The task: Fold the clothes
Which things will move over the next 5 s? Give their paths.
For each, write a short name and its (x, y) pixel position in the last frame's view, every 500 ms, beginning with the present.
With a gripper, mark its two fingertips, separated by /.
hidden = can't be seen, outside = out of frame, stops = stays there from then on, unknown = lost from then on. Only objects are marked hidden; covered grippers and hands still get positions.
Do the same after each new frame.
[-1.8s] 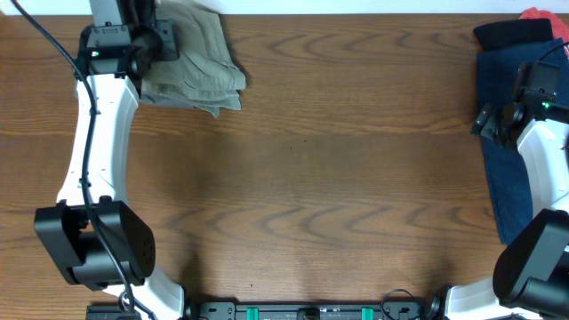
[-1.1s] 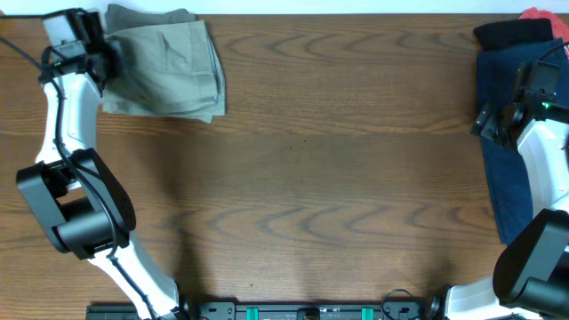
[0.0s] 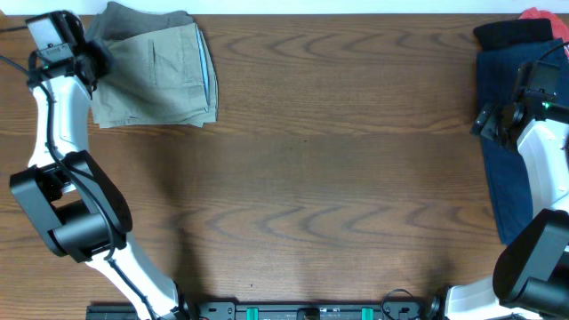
folded khaki shorts: (155, 77) (154, 78) (153, 82) (152, 85) (151, 87) (151, 87) (154, 85) (157, 75) (156, 64) (152, 72) (150, 73)
robot's left gripper: (96, 56)/(98, 55) (104, 41)/(104, 41) (94, 80)/(95, 79) (77, 43)/(116, 30) (42, 99)/(81, 79) (84, 110)/(112, 96) (100, 98)/(101, 97) (116, 64)/(117, 64) (104, 27)/(105, 27) (71, 66)/(100, 61) (104, 26)/(133, 22)

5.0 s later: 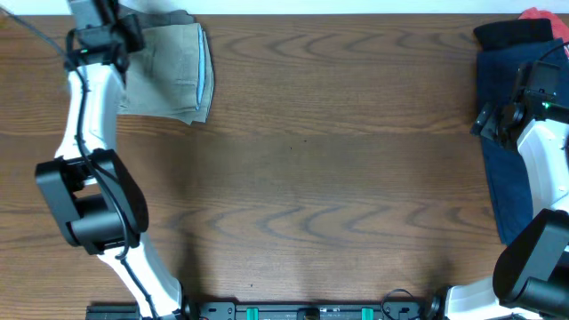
robot's left gripper: (99, 28)/(129, 24) (122, 61)/(145, 57) (103, 60)/(134, 52) (107, 61)/(157, 48) (141, 154)/(190, 144) (159, 203)/(205, 192) (168, 197)/(215, 193) (184, 172)/(230, 184) (176, 177)/(220, 186) (163, 177)/(210, 183) (159, 178)/(206, 182)

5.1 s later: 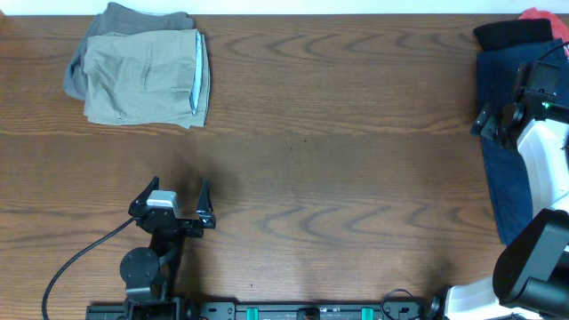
robot's right gripper: (488, 126)/(531, 147) (488, 126)/(531, 147) (494, 120)/(539, 143) (529, 92)/outside (552, 122)/outside (457, 147)/(511, 156) (424, 171)/(470, 173) (414, 172)/(459, 172) (409, 177)/(454, 177) stops

